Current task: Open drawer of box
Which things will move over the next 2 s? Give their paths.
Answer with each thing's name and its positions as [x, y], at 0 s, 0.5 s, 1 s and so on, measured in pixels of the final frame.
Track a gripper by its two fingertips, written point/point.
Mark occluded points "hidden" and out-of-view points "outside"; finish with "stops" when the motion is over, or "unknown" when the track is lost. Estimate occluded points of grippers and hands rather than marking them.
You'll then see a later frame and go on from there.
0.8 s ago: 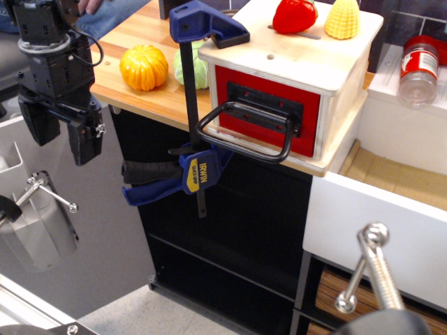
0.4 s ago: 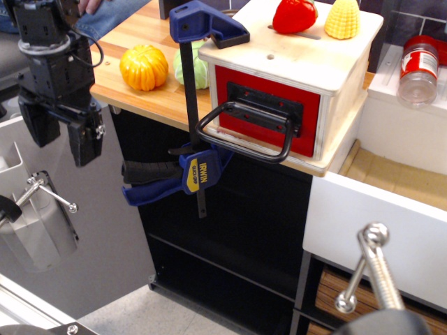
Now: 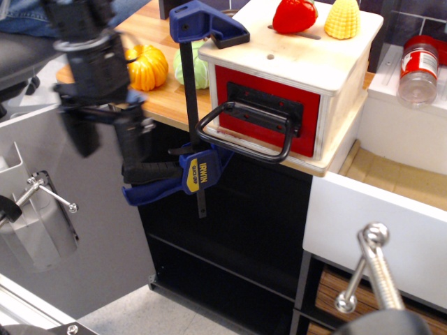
black robot gripper: [87, 154]/[136, 170] [170, 148]/[219, 154] [196, 146]/[244, 155] [208, 146]/[255, 160] [219, 145]/[265, 165]

